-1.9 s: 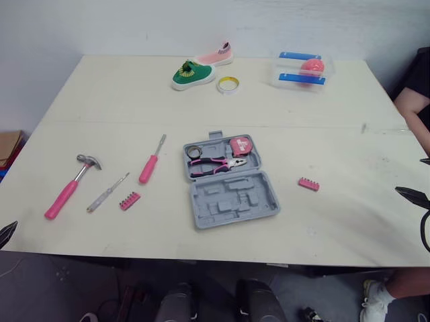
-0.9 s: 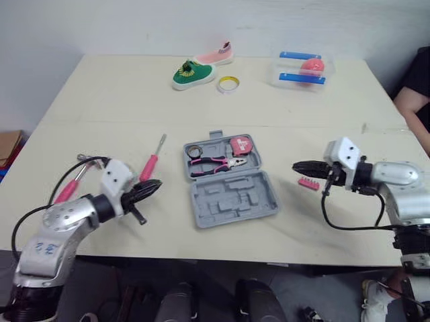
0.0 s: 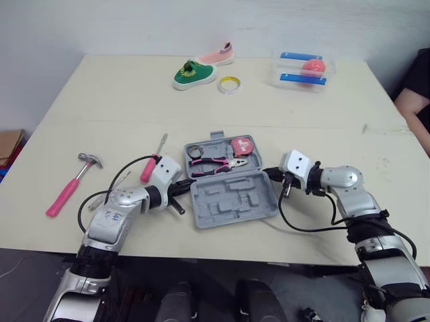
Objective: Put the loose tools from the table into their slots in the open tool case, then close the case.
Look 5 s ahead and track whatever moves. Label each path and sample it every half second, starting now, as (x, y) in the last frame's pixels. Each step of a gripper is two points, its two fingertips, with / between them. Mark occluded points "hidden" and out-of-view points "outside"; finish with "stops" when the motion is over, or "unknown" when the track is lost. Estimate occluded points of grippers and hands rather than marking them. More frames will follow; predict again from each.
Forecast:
clear tester screwdriver: (107, 193) (110, 192) (111, 191) (111, 191) (109, 192) (106, 193) (104, 193) (104, 193) (114, 189) (174, 169) (207, 174)
left gripper: (193, 180)/(196, 181) (199, 178)/(201, 180) (159, 176)/(161, 179) (30, 191)/(38, 203) (29, 192)/(42, 207) (66, 188)/(82, 204) (95, 186)/(114, 202) (94, 189)/(111, 202) (112, 191)/(115, 195) (179, 165)/(182, 171) (208, 170)/(210, 176)
right gripper: (262, 170)/(263, 172) (268, 180)/(269, 183) (309, 171)/(309, 174) (405, 182)/(383, 202) (388, 180)/(367, 210) (340, 173)/(327, 210) (300, 167)/(293, 209) (294, 166)/(288, 209) (296, 164)/(288, 205) (306, 168)/(296, 205) (311, 170)/(300, 206)

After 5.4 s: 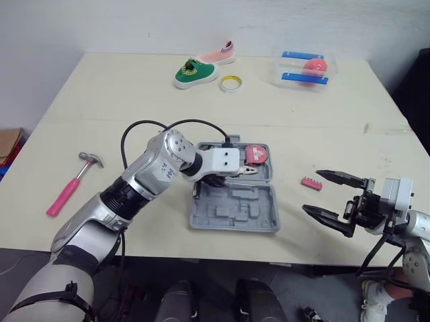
clear tester screwdriver: (227, 183) (227, 185) (228, 186) (228, 187) (228, 187) (229, 187) (226, 189) (226, 190) (224, 190) (221, 190) (219, 191)
pink-handled hammer: (75, 182) (76, 182) (78, 181) (78, 181) (79, 181) (80, 180) (80, 184) (81, 184) (76, 186) (71, 190) (68, 191)
pink bit holder: hidden hidden hidden hidden hidden (135, 197) hidden hidden (131, 203) (128, 205) (126, 206)
left gripper: (224, 180)/(224, 186) (226, 182)/(226, 189) (228, 183)/(227, 192) (230, 183)/(229, 189) (231, 181)/(231, 185) (232, 181)/(233, 184) (229, 185)/(230, 188) (228, 175)/(229, 178) (73, 181)/(100, 190) outside (0, 188)/(14, 196)
right gripper: (315, 172)/(302, 207) (315, 173)/(302, 208) (315, 174)/(301, 209) (316, 176)/(302, 211) (317, 178)/(303, 213) (318, 179)/(304, 213) (319, 180)/(304, 215) (321, 182)/(307, 215) (371, 190)/(351, 219) (408, 202)/(383, 226) (399, 193)/(374, 218)

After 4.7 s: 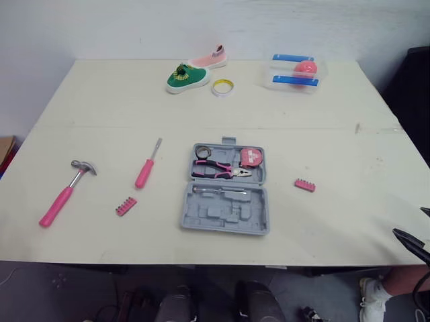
grey tool case: (227, 188) (227, 188) (228, 188) (230, 187) (228, 187) (228, 187) (230, 186) (233, 185) (236, 185) stops
clear tester screwdriver: (219, 191) (219, 191) (220, 190) (221, 190) (220, 190) (220, 189) (222, 188) (225, 187) (228, 188) stops
pink-handled hammer: (68, 191) (68, 191) (69, 189) (71, 188) (67, 188) (68, 187) (117, 148) (211, 182) (232, 194) (233, 197) (234, 197)
pink bit holder: (126, 206) (126, 206) (127, 205) (128, 203) (125, 204) (127, 203) (129, 201) (132, 199) hidden hidden hidden
pink bit holder: (305, 185) (305, 185) (306, 186) (307, 186) (307, 185) (306, 184) (308, 185) (311, 185) (314, 186) stops
left gripper: outside (0, 188)/(14, 196) (9, 193)/(32, 198) (19, 199)/(50, 200) (48, 198)/(73, 201) (58, 195)/(71, 197) (105, 156)/(112, 165) (197, 180)/(201, 192) (219, 188)/(220, 200) (222, 190)/(222, 202) (224, 191)/(225, 199)
right gripper: (420, 208)/(392, 230) (385, 184)/(361, 210) (344, 177)/(327, 211) (303, 170)/(292, 212) (288, 173)/(281, 218) (286, 172)/(278, 216) (296, 168)/(286, 209) (308, 171)/(300, 210) (314, 176)/(303, 215) (315, 176)/(303, 215) (312, 176)/(300, 214)

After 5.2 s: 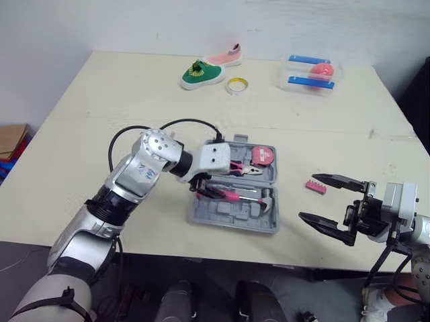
pink bit holder: hidden hidden (137, 196) (143, 198) (143, 202) (140, 203) (137, 203) (134, 203) stops
left gripper: (224, 191)/(226, 197) (239, 188)/(239, 191) (238, 193)/(239, 195) (242, 195)/(243, 198) (247, 207)/(248, 210) (182, 204)/(187, 209) (99, 197)/(110, 203) (17, 189)/(34, 198) (75, 188)/(96, 208) (112, 194)/(132, 214) (123, 195)/(137, 208)
right gripper: (311, 176)/(298, 214) (312, 176)/(300, 215) (315, 180)/(302, 217) (316, 182)/(303, 217) (321, 188)/(306, 223) (350, 192)/(330, 223) (384, 196)/(359, 222) (419, 199)/(388, 221) (346, 177)/(327, 210) (301, 174)/(289, 213) (292, 174)/(282, 215)

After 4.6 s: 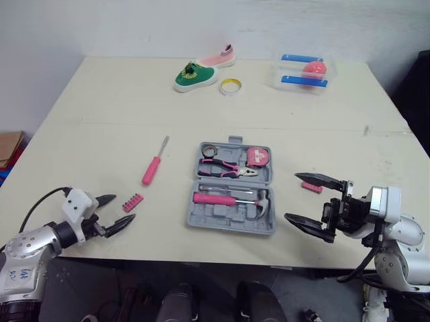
pink bit holder: (132, 203) (134, 201) (156, 202) (177, 203) (196, 204) (203, 206) stops
left gripper: (116, 196)/(136, 215) (125, 195)/(137, 207) (148, 197)/(157, 208) (172, 200)/(176, 209) (192, 202)/(194, 211) (198, 204)/(200, 212) (202, 201)/(204, 213) (199, 195)/(200, 204) (201, 198)/(201, 201) (207, 200)/(207, 203) (167, 185)/(173, 196)
right gripper: (294, 174)/(284, 215) (291, 174)/(281, 215) (297, 178)/(287, 217) (304, 181)/(293, 219) (308, 183)/(297, 220) (305, 181)/(293, 219) (304, 184)/(292, 221) (303, 185)/(292, 223) (304, 187)/(293, 223) (305, 188)/(294, 224) (343, 189)/(325, 218)

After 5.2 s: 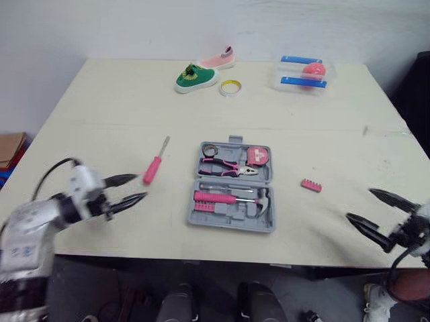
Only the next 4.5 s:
grey tool case: (234, 186) (234, 186) (231, 186) (229, 185) (228, 185) (230, 185) (230, 185) (229, 185) (228, 185) (223, 184)
clear tester screwdriver: (226, 188) (226, 188) (223, 188) (221, 188) (220, 188) (222, 188) (222, 188) (221, 188) (220, 188) (215, 187)
pink-handled hammer: (232, 199) (232, 199) (230, 199) (228, 199) (227, 199) (228, 199) (228, 199) (227, 199) (226, 199) (221, 199)
pink bit holder: (204, 206) (204, 206) (202, 206) (200, 207) (200, 207) (201, 207) (201, 207) (200, 207) (198, 206) (193, 205)
pink bit holder: (312, 185) (312, 185) (309, 184) (306, 182) (306, 182) (306, 182) (271, 197) (241, 208) (233, 209) (226, 209)
left gripper: (138, 176)/(148, 193) (47, 191)/(77, 207) (115, 186)/(135, 213) (184, 182)/(193, 219) (198, 182)/(204, 221) (198, 184)/(204, 224) (191, 182)/(197, 221) (185, 183)/(191, 222) (180, 187)/(188, 225) (180, 188)/(188, 226)
right gripper: (368, 189)/(346, 215) (406, 210)/(378, 225) (363, 193)/(342, 211) (319, 176)/(307, 197) (306, 174)/(298, 195) (306, 178)/(302, 190) (272, 191)/(270, 203) (241, 200)/(239, 214) (233, 203)/(231, 215) (225, 203)/(224, 214)

